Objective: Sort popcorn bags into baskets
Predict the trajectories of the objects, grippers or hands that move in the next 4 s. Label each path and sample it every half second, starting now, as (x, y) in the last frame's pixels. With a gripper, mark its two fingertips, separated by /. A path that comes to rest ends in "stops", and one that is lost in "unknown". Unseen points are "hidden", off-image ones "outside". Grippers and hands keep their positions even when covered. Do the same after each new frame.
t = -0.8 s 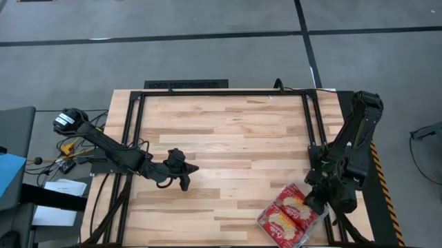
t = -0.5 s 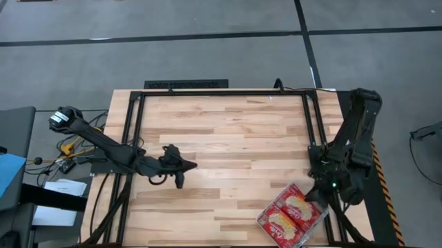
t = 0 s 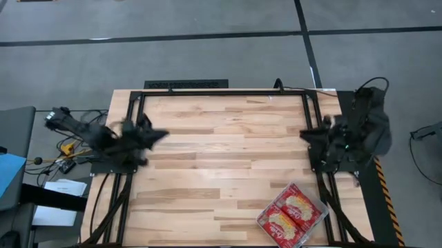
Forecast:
robot's left gripper: (168, 132)/(168, 132) (134, 134)/(134, 134) (164, 163)/(164, 163) (160, 166)/(160, 166) (167, 165)/(167, 165) stops
robot's right gripper: (300, 138)/(300, 133) (333, 129)/(328, 122) (306, 157)/(302, 151) (289, 161)/(286, 156) (278, 151)/(277, 146) (275, 142)/(275, 137) stops

